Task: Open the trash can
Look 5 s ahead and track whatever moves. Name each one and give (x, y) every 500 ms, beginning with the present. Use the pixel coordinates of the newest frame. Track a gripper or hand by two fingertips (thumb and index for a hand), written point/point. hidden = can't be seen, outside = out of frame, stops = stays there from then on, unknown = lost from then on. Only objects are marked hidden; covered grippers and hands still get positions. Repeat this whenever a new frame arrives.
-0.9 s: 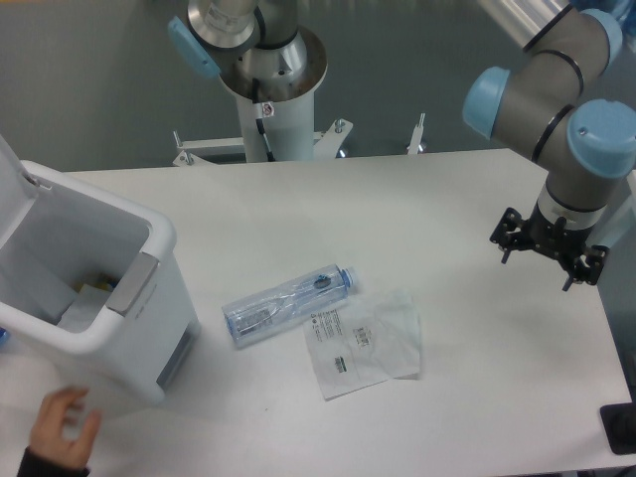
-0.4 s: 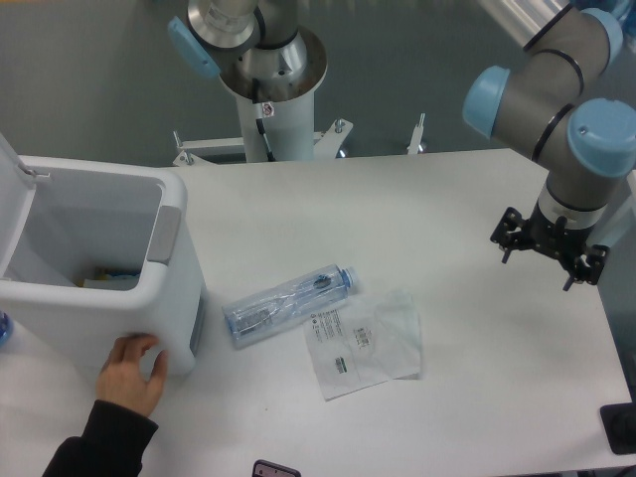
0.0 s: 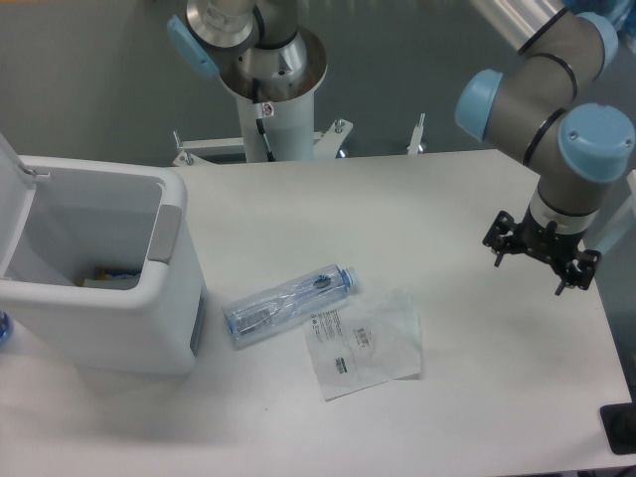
white trash can: (97, 263) (97, 263) (97, 263) (97, 263) (97, 263) (97, 263) (97, 260) (90, 236) stops
human hand: outside outside outside outside outside (121, 277)/(82, 216) (178, 310)/(138, 236) (149, 266)/(128, 215) outside outside outside
gripper: (562, 287)/(504, 261) (557, 278)/(499, 254) (518, 270)/(457, 253) (510, 271)/(449, 255) (527, 271)/(466, 257) (531, 269)/(470, 254) (530, 269)/(469, 255) (529, 269)/(468, 255) (528, 269)/(468, 255) (498, 275)/(438, 263) (421, 285)/(357, 278)

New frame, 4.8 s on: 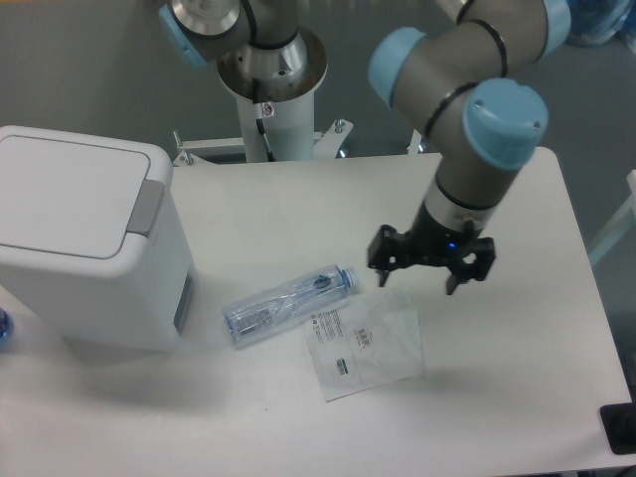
gripper: (448, 290)/(386, 285) (340, 263)/(271, 250) (269, 227)/(198, 213) (212, 232)/(140, 214) (209, 230)/(140, 213) (216, 225)/(147, 211) (216, 226)/(147, 211) (216, 227)/(147, 213) (216, 228)/(147, 214) (216, 228)/(147, 213) (227, 229)/(155, 214)

